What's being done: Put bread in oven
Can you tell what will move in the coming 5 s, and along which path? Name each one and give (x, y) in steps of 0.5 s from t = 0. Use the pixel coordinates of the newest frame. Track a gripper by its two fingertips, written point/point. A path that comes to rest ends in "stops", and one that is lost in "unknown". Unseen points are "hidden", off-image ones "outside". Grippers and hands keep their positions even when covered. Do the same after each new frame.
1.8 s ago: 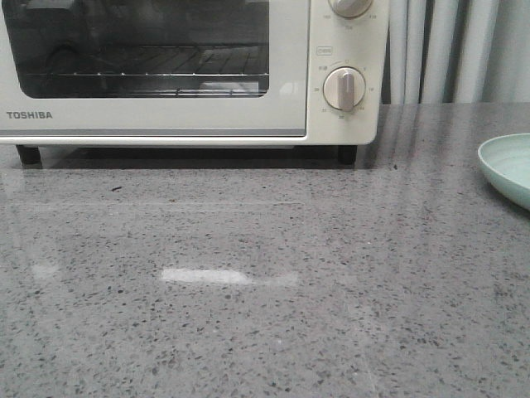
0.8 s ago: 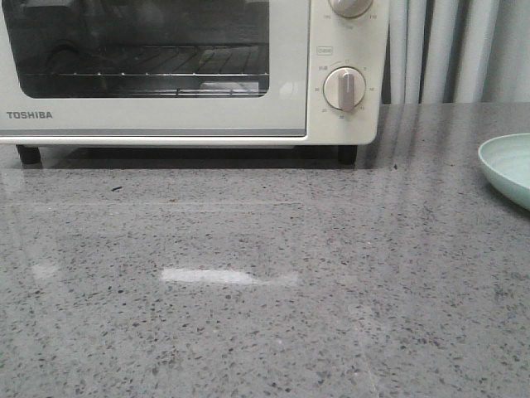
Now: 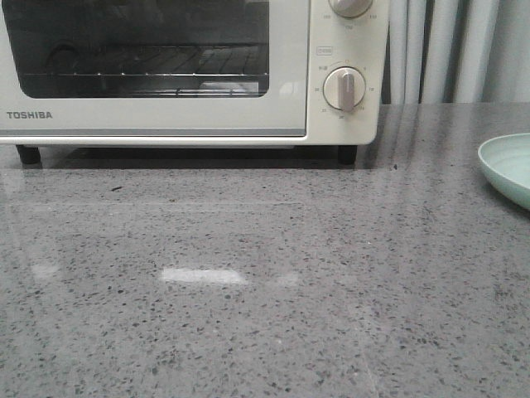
oven door with glass window: (152, 65) (152, 65) (152, 65) (152, 65) (152, 65) (152, 65) (152, 65) (152, 67) (150, 160) (149, 184) (149, 184)

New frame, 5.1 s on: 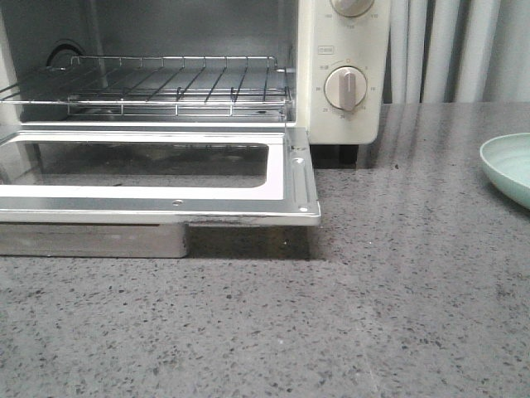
golden croissant: hidden hidden (509, 48) (450, 55) (235, 38) (166, 38) (167, 42) (190, 44) (195, 55) (197, 61) (197, 61)
black gripper: outside outside outside (502, 62)/(431, 41) (264, 36)/(202, 20) (185, 37)/(120, 18) (172, 47)/(119, 24) (173, 55)/(142, 31) (166, 39)/(146, 19) (162, 30)/(147, 12) outside

